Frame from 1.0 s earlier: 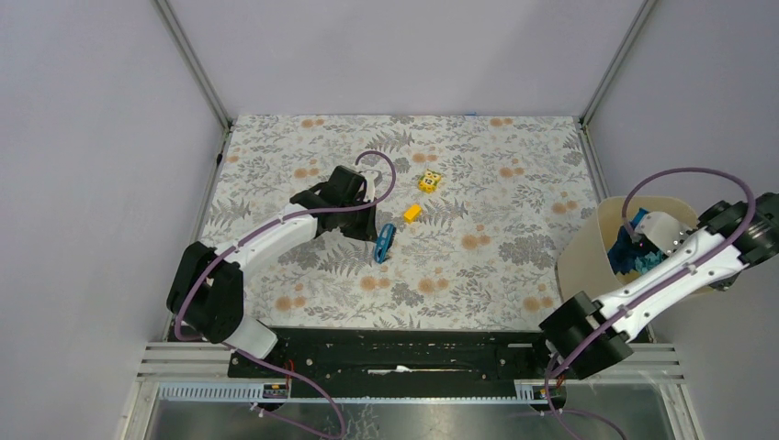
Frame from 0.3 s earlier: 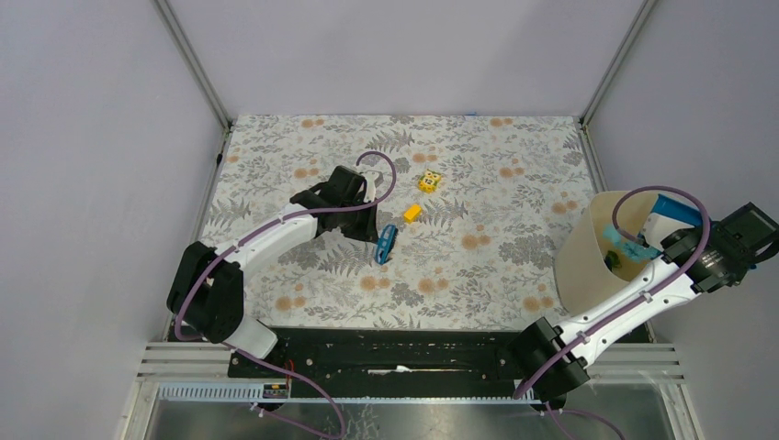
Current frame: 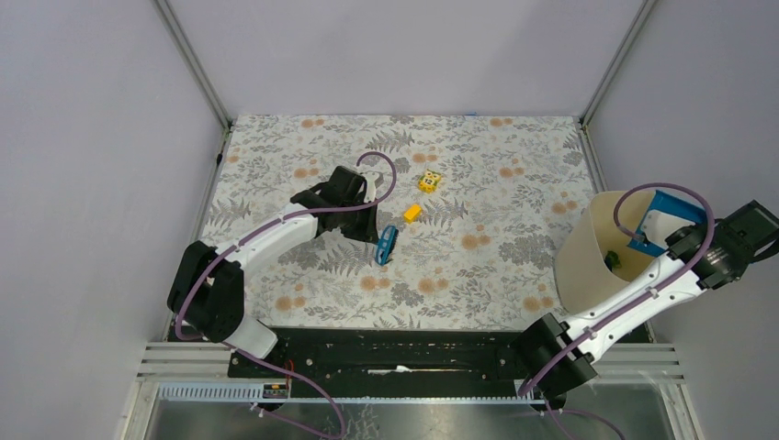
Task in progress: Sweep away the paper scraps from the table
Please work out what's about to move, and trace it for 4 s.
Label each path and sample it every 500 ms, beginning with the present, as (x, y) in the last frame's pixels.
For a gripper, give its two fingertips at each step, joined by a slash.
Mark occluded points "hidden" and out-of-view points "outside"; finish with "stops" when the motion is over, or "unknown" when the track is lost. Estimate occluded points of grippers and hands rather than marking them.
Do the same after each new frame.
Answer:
blue hand brush: (381, 243) (381, 243) (381, 241) (377, 241) (366, 245) (356, 247) (361, 255) stops
blue dustpan: (668, 225) (618, 175) (559, 139) (489, 183) (450, 245) stops
robot's left gripper: (376, 240)/(377, 240) (376, 240)/(378, 240) (376, 239)/(378, 239) (369, 228)/(370, 228) (351, 251)/(352, 250) (342, 256)/(343, 254) (349, 259)/(354, 249) (327, 266)/(343, 252) (320, 208)/(354, 209)
robot's right gripper: (744, 257)/(745, 255) (723, 198)/(725, 196) (604, 163)/(606, 161) (503, 231)/(503, 229) (486, 284)/(486, 283) (479, 279)/(483, 275) (466, 281)/(487, 261) (460, 242)/(487, 222) (454, 226)/(483, 210)

